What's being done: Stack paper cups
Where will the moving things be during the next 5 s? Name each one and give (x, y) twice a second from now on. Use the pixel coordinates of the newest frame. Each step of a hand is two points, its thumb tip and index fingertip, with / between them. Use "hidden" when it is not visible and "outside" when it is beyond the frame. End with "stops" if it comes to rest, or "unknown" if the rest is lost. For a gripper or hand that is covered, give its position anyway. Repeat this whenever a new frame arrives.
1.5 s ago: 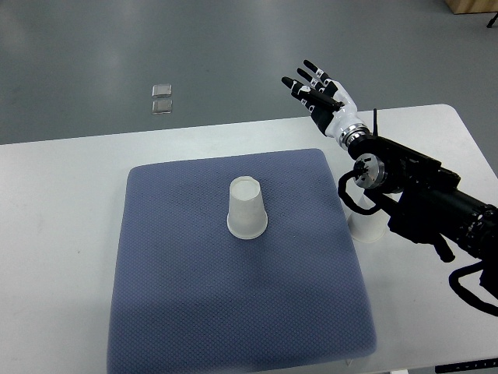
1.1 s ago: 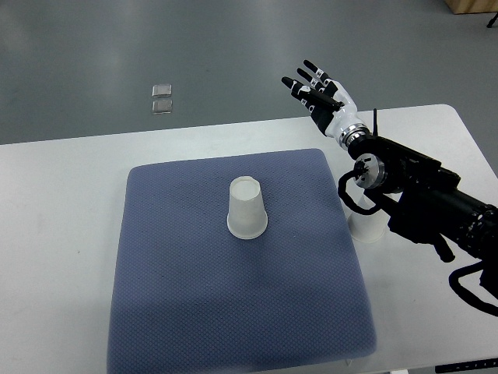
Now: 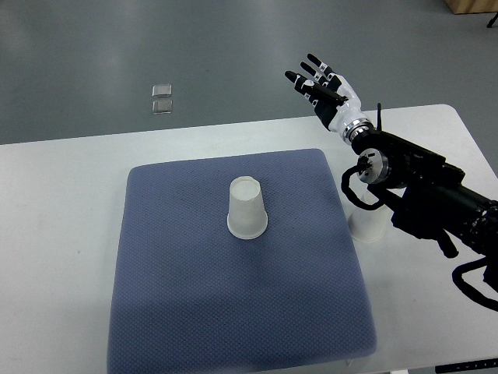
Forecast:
white paper cup: (370, 215) (370, 215) (370, 215) (370, 215) (370, 215) (370, 215) (370, 215) (369, 215) (368, 208) (362, 179) (335, 150)
black and white robot hand: (286, 73)/(309, 55) (327, 116)/(329, 89) (368, 159)/(349, 123) (409, 201)/(369, 157) (386, 217)/(342, 177) (389, 221)/(345, 184) (390, 223)/(345, 187) (383, 221)/(350, 195) (381, 213)/(353, 194) (376, 184)/(348, 165) (349, 153)/(319, 137)

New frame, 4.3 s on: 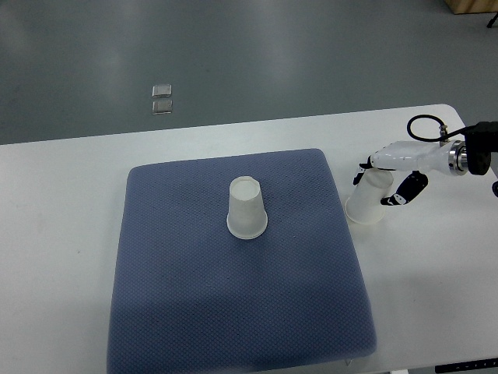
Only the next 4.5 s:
white paper cup: (368, 197) (346, 147) (310, 157) (273, 167) (253, 170) (250, 173) (246, 202) stops
black and white robot hand: (382, 202)/(355, 183) (361, 150)/(331, 133) (325, 159)/(292, 145) (288, 168)/(253, 157) (267, 171)/(231, 162) (266, 173)/(223, 160) (272, 178)/(217, 155) (294, 155)/(253, 118) (281, 119)/(269, 70) (299, 75)/(314, 40)

